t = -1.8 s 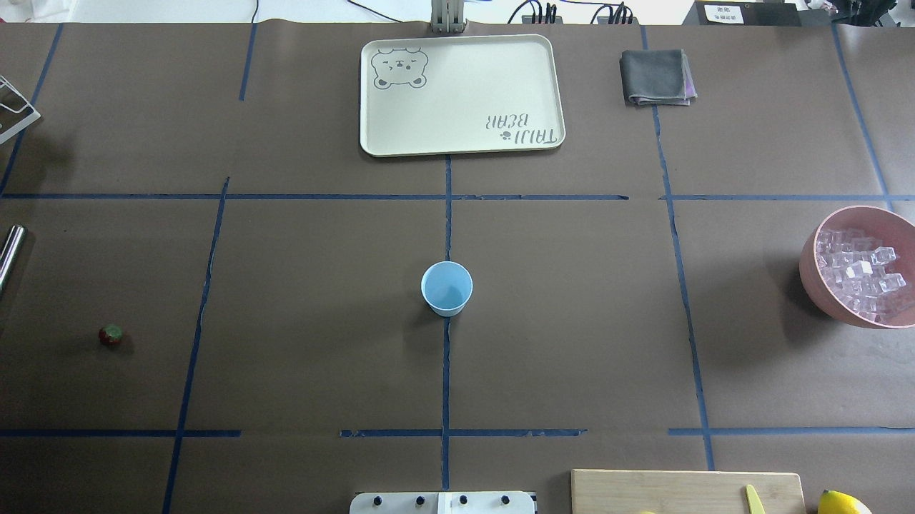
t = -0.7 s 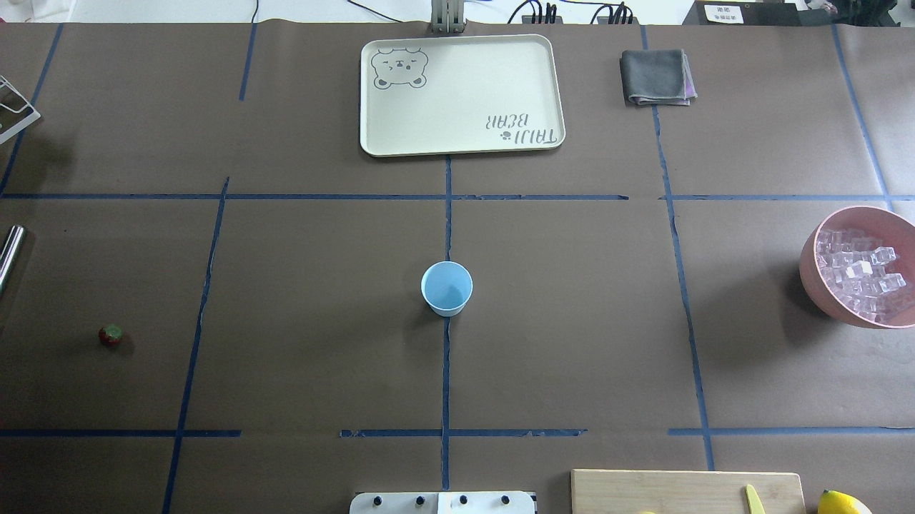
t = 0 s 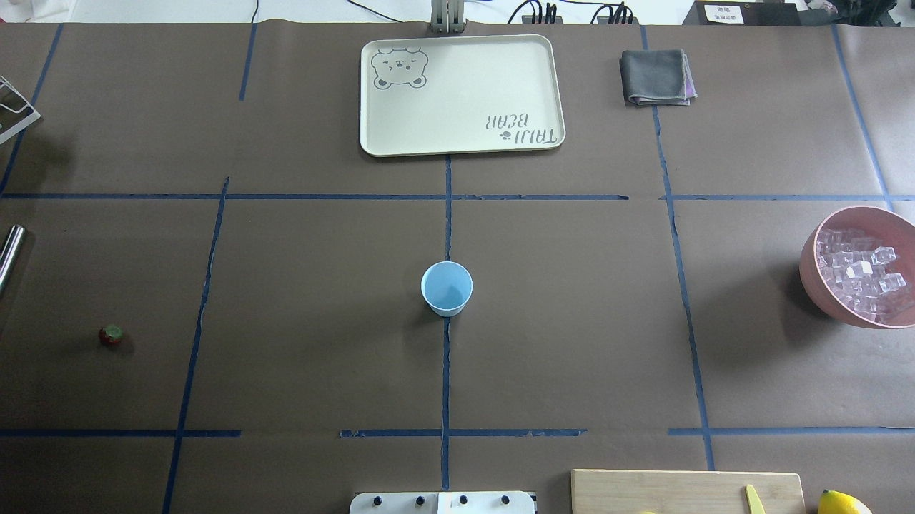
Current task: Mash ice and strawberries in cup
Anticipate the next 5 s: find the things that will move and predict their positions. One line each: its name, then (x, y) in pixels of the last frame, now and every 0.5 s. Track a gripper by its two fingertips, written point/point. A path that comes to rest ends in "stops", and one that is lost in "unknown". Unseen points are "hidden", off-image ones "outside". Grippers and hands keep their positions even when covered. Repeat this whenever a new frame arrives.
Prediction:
clear ice cube: (884, 256) (884, 256) (884, 256) (884, 256) (884, 256) (884, 256) (884, 256) (884, 256) (884, 256) (884, 256) (854, 228)
robot's right gripper: outside outside (900, 231)/outside (884, 234)/outside (869, 244)/(904, 241) (865, 244)/(898, 242) (865, 246)/(898, 244) (867, 248)/(900, 247) (866, 252)/(897, 251) (865, 256)/(894, 255) (875, 249)/(888, 248)

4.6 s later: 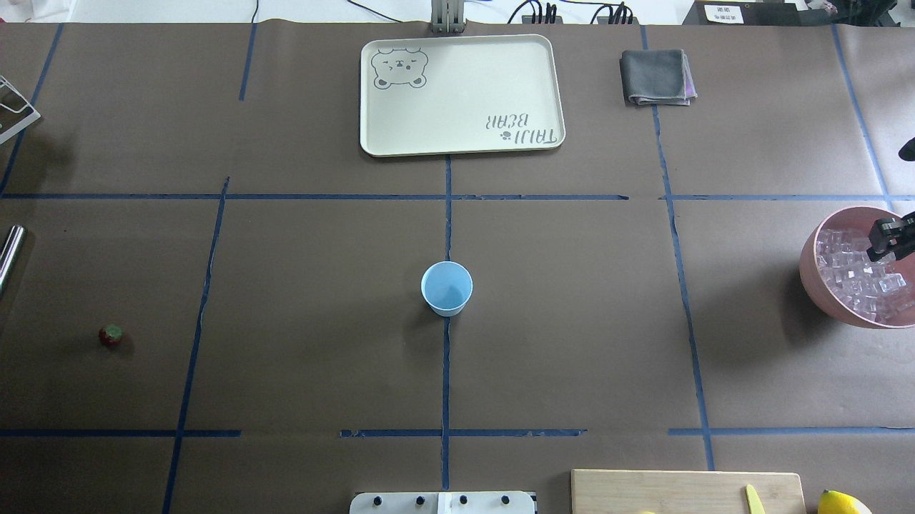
clear ice cube: (884, 256) (847, 222) (810, 189) (739, 175) (561, 226) (513, 247) (464, 268) (444, 278) (443, 286) (443, 298) (441, 297)
robot's right gripper: (866, 257)/(892, 255) (881, 244)/(895, 243) (892, 196)/(907, 195) (721, 168)/(737, 168) (540, 228)/(556, 230) (451, 270)/(465, 272) (436, 273)/(450, 275) (435, 275)/(449, 277) (427, 274)/(457, 278) (422, 273)/(462, 278) (425, 250)/(485, 258)

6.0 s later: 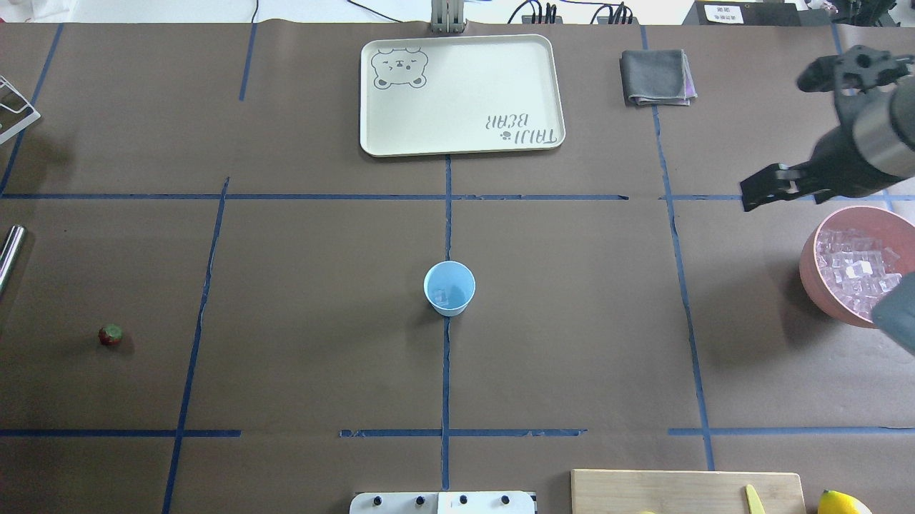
clear ice cube: (892, 283) (892, 283) (892, 283) (892, 283) (892, 283) (892, 283) (892, 283) (892, 283) (892, 283) (895, 275) (890, 233)
robot's right gripper: (738, 205)/(804, 199) (847, 236)/(906, 223) (868, 258)/outside (878, 269)/outside (883, 274)/outside (883, 277)/outside (880, 281)/(914, 276) (876, 287)/(910, 282) (876, 288)/(904, 283) (884, 279)/(897, 277) (897, 241)/(911, 239)

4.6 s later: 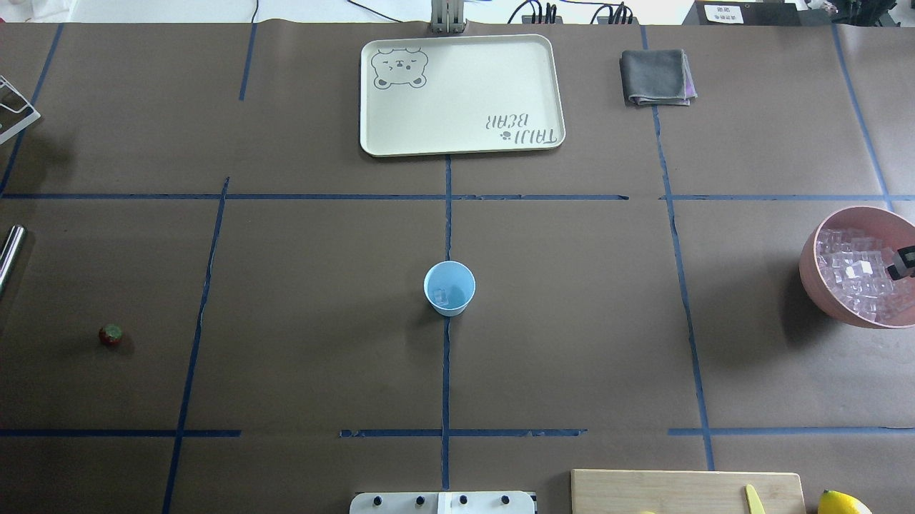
clear ice cube: (896, 271) (889, 224) (695, 193) (501, 249) (441, 275) (438, 277) (437, 281) (440, 286) (443, 289) (453, 296) (454, 296)
robot's right gripper: (890, 275)/(903, 272) (886, 228)/(901, 225) (679, 192)/(694, 191) (488, 249)/(504, 250) (430, 274)/(444, 275) (432, 274)/(446, 275) (435, 279)/(449, 279) (440, 283)/(455, 284) (432, 283)/(463, 284) (421, 281)/(470, 282) (442, 257)/(508, 261)

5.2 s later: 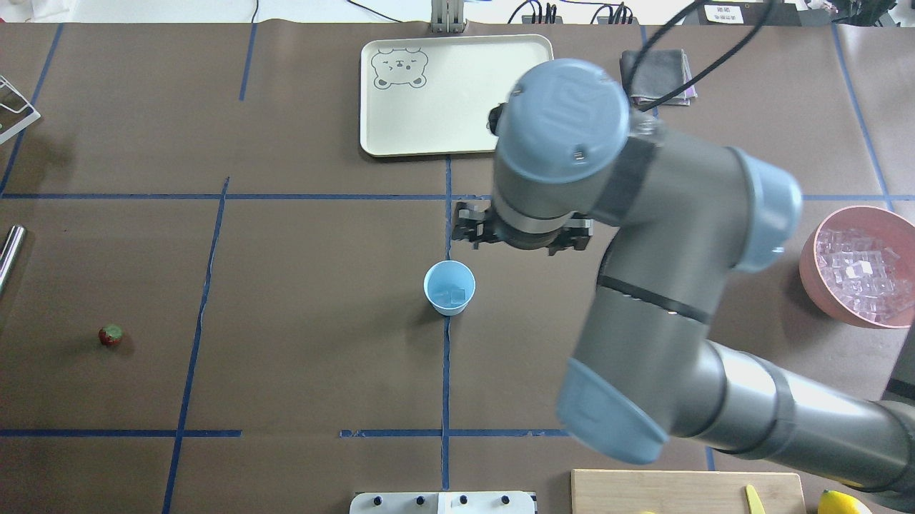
clear ice cube: (858, 268) (858, 268) (858, 268) (858, 268) (858, 268) (858, 268) (858, 268) (858, 268) (858, 268) (859, 265) (803, 249)
robot's right gripper: (483, 240)/(552, 245) (653, 203)/(725, 205) (782, 217)/(848, 216) (849, 235)/(912, 230) (858, 253)/outside (846, 256)/(896, 254) (837, 268)/(877, 265) (839, 271)/(878, 268) (841, 273)/(873, 271) (846, 271)/(859, 270) (844, 246)/(857, 246)

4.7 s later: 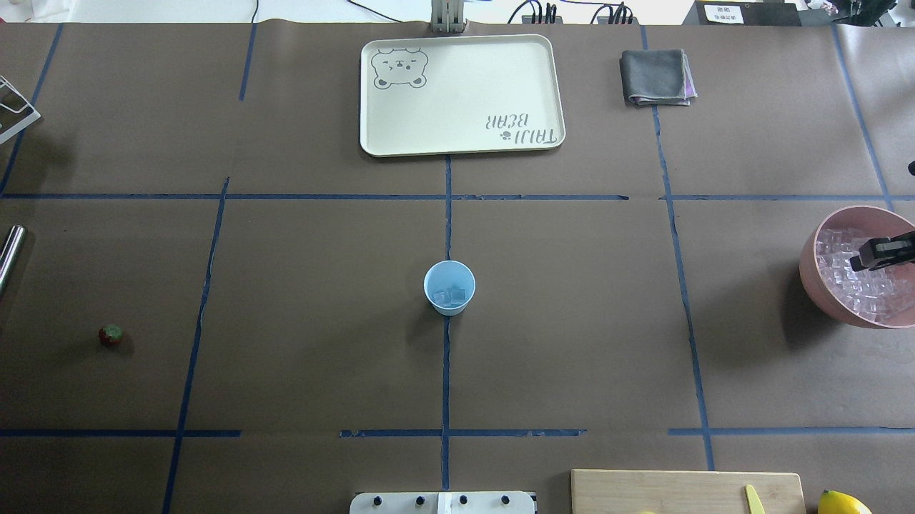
clear ice cube: (861, 263) (753, 237) (577, 254) (478, 284) (454, 293) stops
robot's right gripper: (851, 265)/(864, 264) (788, 224)/(802, 224) (560, 252)/(576, 254) (458, 286)/(473, 287) (438, 287)/(452, 288) (436, 284)/(450, 285) (427, 283)/(458, 284) (411, 276)/(471, 280) (426, 258)/(490, 264) (494, 218)/(567, 229) (645, 131)/(724, 136)

